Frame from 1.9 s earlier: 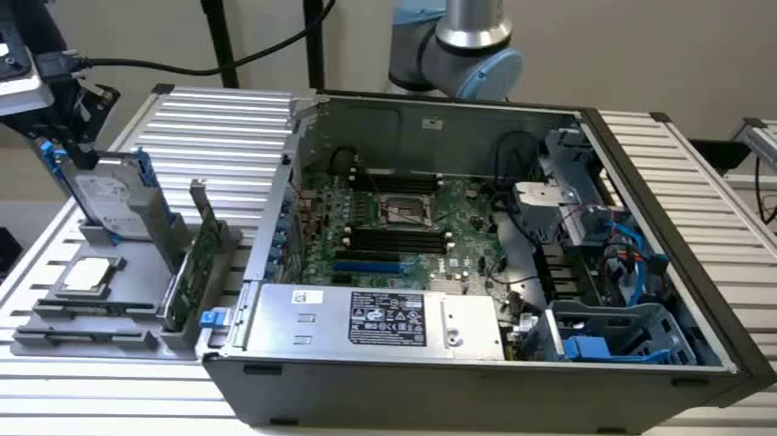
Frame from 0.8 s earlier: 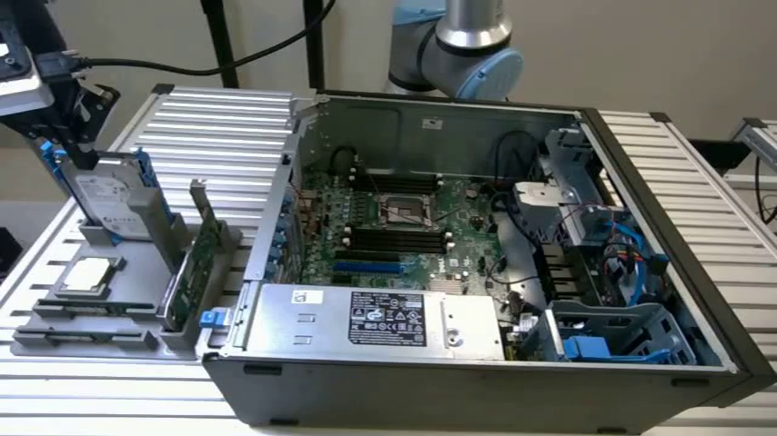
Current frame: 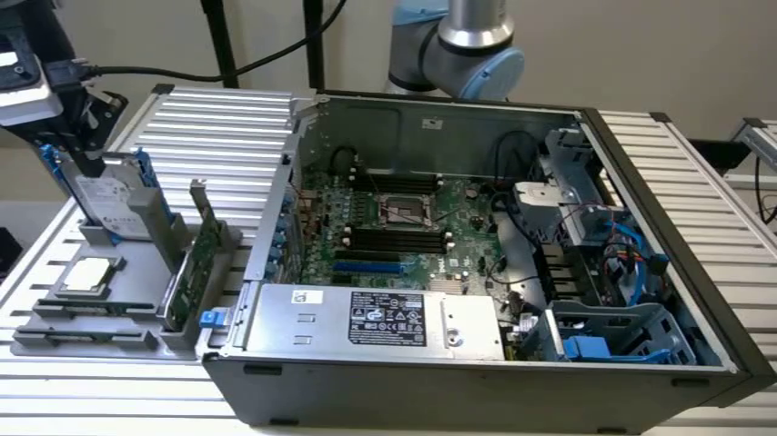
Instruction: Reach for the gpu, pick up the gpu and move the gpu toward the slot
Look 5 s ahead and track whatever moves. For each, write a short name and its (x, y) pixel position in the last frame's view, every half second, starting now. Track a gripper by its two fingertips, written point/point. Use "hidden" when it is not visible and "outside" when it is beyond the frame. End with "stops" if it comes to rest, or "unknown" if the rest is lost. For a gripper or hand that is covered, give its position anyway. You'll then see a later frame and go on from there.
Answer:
black two-finger gripper: (89, 174)/(98, 173) (105, 181)/(115, 180) (122, 188)/(131, 187) (141, 194)/(150, 193) (149, 197)/(159, 196) (149, 197)/(159, 196) (149, 197)/(159, 196) (147, 199)/(162, 199) (143, 203)/(166, 203) (138, 206)/(171, 207) (136, 213)/(175, 214)

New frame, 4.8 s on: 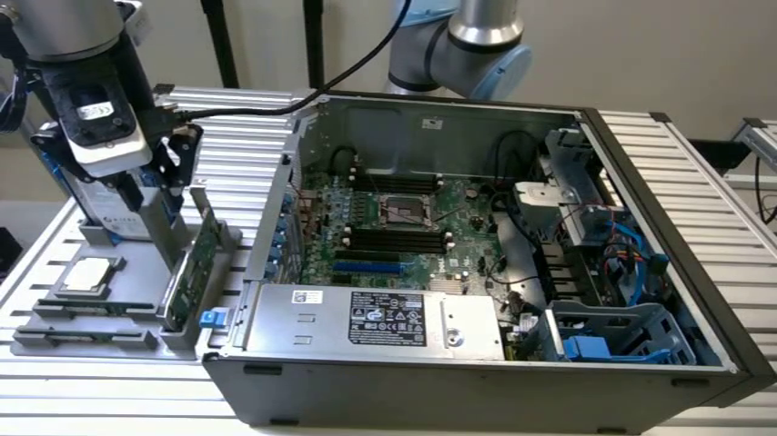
black two-finger gripper: (136, 208)/(174, 210) (137, 220)/(176, 220) (139, 228)/(179, 228) (142, 235)/(182, 235) (145, 240)/(185, 240) (149, 246)/(189, 246) (152, 251)/(192, 251) (155, 256)/(195, 256) (158, 260)/(197, 260) (160, 264)/(198, 264) (162, 266)/(199, 266)

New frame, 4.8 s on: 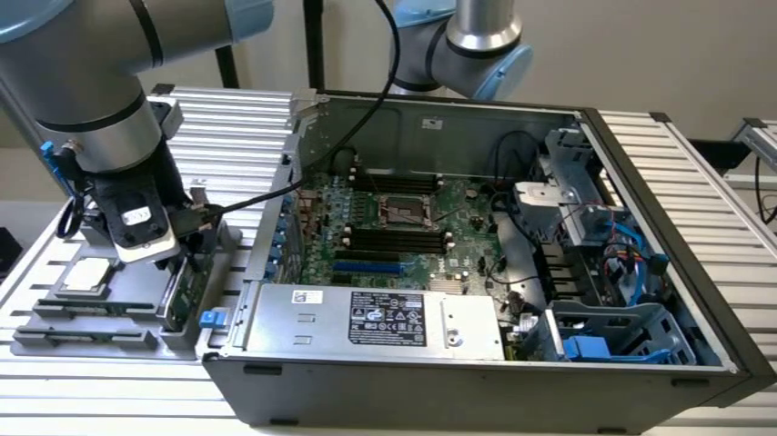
black two-finger gripper: (161, 266)/(199, 266) (163, 266)/(200, 266) (164, 266)/(200, 266) (164, 266)/(200, 266) (168, 266)/(199, 266) (174, 266)/(195, 266) stops

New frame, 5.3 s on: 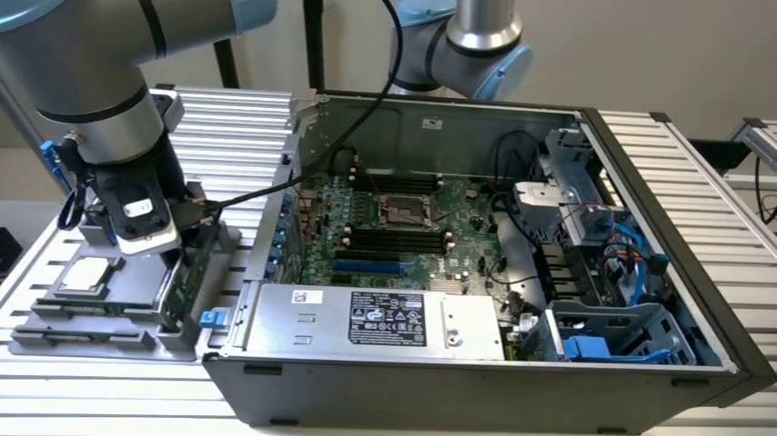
green graphics card: (187, 266) (184, 261) (180, 254) (176, 246) (177, 235) (180, 224) (187, 211) (194, 199) (211, 189) (230, 180) (249, 171)
black two-finger gripper: (174, 263)/(189, 263) (169, 257)/(186, 257) (165, 248)/(183, 248) (161, 237)/(180, 237) (165, 224)/(183, 224) (169, 211)/(188, 211) (176, 195)/(195, 195) (183, 180)/(202, 180) (201, 168)/(221, 168) (222, 157)/(242, 157) (242, 146)/(263, 146)

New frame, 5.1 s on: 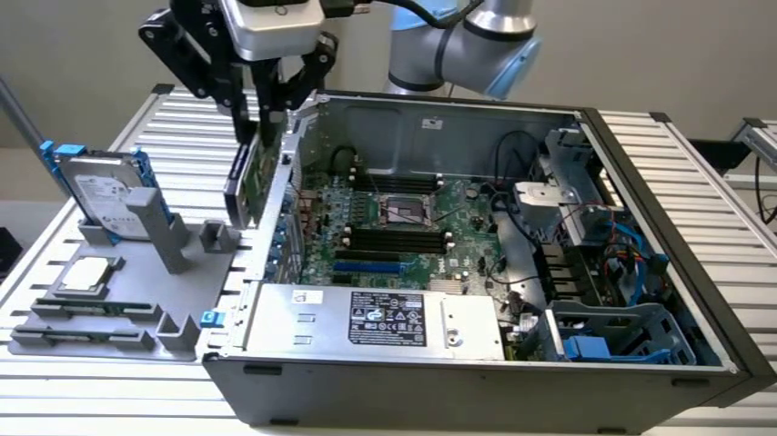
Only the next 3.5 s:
green graphics card: (253, 170) (277, 171) (303, 172) (330, 174) (359, 175) (387, 175) (401, 172) (410, 170)
black two-finger gripper: (246, 144)/(267, 144) (273, 145)/(294, 145) (300, 146)/(321, 146) (328, 148)/(347, 149) (355, 150)/(374, 152) (380, 151)/(399, 152) (395, 150)/(414, 151) (404, 148)/(424, 149)

